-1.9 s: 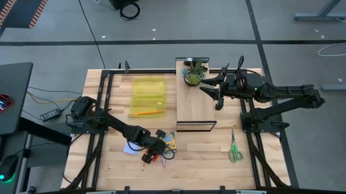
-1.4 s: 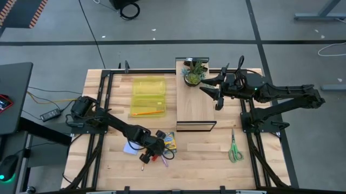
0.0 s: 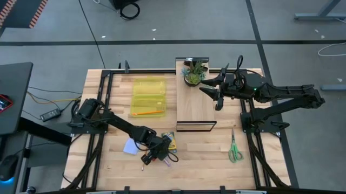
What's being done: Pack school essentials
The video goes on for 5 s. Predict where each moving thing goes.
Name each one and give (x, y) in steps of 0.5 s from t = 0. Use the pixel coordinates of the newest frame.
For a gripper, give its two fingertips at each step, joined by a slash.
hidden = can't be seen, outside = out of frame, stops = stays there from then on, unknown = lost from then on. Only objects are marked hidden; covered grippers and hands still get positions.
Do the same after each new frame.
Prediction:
purple pen: (162, 156) (161, 154) (158, 151) hidden (149, 111) (150, 108) (151, 110) (151, 112) stops
robot's left gripper: (161, 157)/(161, 157) (160, 155)/(160, 155) (158, 151)/(158, 152) (154, 134)/(153, 135) (152, 112)/(152, 113) (150, 107)/(150, 108) (151, 109)/(151, 110) (152, 111)/(152, 114) (155, 114)/(155, 118) (156, 126)/(155, 132) (154, 136)/(154, 142)
robot's right gripper: (199, 88)/(200, 82) (199, 88)/(200, 82) (199, 88)/(200, 82) (199, 88)/(200, 82) (199, 87)/(200, 81) (200, 87)/(201, 80) (200, 87)/(201, 80) (200, 86)/(201, 80) (200, 87)/(201, 80) (200, 87)/(201, 81) (203, 104)/(202, 100)

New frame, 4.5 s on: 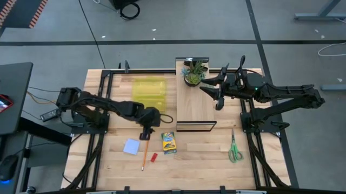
green scissors: (235, 149) (235, 149) (235, 149) (235, 149) (235, 149) (235, 149) (235, 149) (235, 149) (235, 149) (233, 146) (232, 141)
robot's left gripper: (156, 126)/(155, 132) (154, 136)/(154, 142) (150, 137)/(152, 142) (147, 131)/(148, 137) (147, 130)/(148, 136) (147, 127)/(148, 133) (147, 126)/(148, 132) (147, 126)/(147, 132) (145, 126)/(146, 132) stops
robot's right gripper: (200, 87)/(201, 81) (203, 104)/(202, 100) (215, 136)/(215, 133) (225, 148)/(226, 147) (235, 154)/(236, 153) (231, 152)/(236, 150) (234, 154)/(239, 151) (233, 157)/(237, 155) (234, 158)/(238, 156) (234, 156)/(237, 155) (233, 154)/(236, 153)

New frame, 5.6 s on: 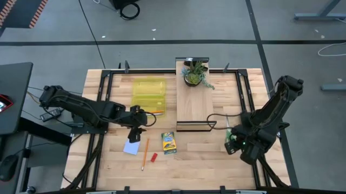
green scissors: (229, 136) (222, 118) (211, 99) (200, 96) (188, 96) (176, 96) stops
robot's left gripper: (146, 124)/(146, 130) (161, 122)/(161, 128) (168, 112)/(168, 118) (169, 99)/(168, 105) (169, 89)/(168, 94) (169, 84)/(167, 91) (181, 88)/(178, 96) (181, 90)/(179, 95) (181, 90)/(179, 94) stops
robot's right gripper: (230, 145)/(232, 144) (222, 128)/(224, 127) (211, 110)/(213, 107) (194, 104)/(196, 101) (180, 106)/(181, 103) (175, 107)/(176, 104) (174, 108)/(174, 104) (174, 107)/(174, 103) (174, 107)/(175, 103) (174, 107)/(174, 102) (179, 106)/(180, 100)

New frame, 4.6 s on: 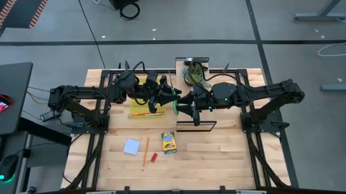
green scissors: (174, 96) (175, 98) (167, 97) (158, 98) (151, 100) (147, 101) (145, 104) stops
robot's left gripper: (181, 91)/(179, 95) (181, 93)/(180, 97) (173, 93)/(173, 97) (161, 98)/(161, 102) (154, 101)/(154, 105) (150, 101)/(150, 105) (147, 103)/(147, 107) (147, 102)/(147, 106) (146, 101)/(146, 107) (145, 109)/(146, 113) (147, 124)/(147, 128)
robot's right gripper: (174, 107)/(175, 102) (182, 105)/(183, 99) (195, 101)/(196, 94) (199, 99)/(200, 93) stops

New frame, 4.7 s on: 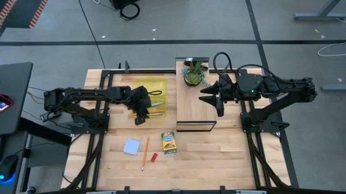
robot's left gripper: (149, 114)/(149, 118) (146, 129)/(146, 133) (145, 132)/(146, 136) (136, 136)/(137, 141) (133, 132)/(132, 146) (133, 136)/(129, 149) (132, 139)/(128, 152) (132, 140)/(129, 153) (133, 140)/(130, 154) (143, 140)/(144, 154) (146, 145)/(148, 159)

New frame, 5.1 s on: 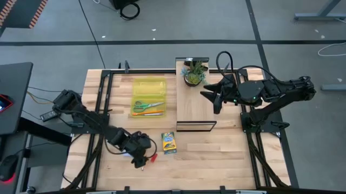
orange pencil: (145, 154) hidden hidden (145, 154) (145, 154) (145, 154) hidden hidden hidden (141, 165) (138, 171)
robot's left gripper: (146, 146)/(148, 160) (149, 151)/(153, 166) (150, 153)/(156, 166) (150, 151)/(158, 162) (150, 153)/(157, 159) (152, 156)/(155, 159) (151, 157)/(152, 158) (148, 151)/(149, 152) (146, 140)/(146, 142) (147, 120)/(147, 121) (146, 130)/(147, 132)
robot's right gripper: (200, 92)/(203, 87) (200, 97)/(202, 90) (201, 107)/(202, 99) (202, 106)/(203, 98) (201, 106)/(202, 98) (201, 106)/(202, 98) (201, 105)/(202, 97) stops

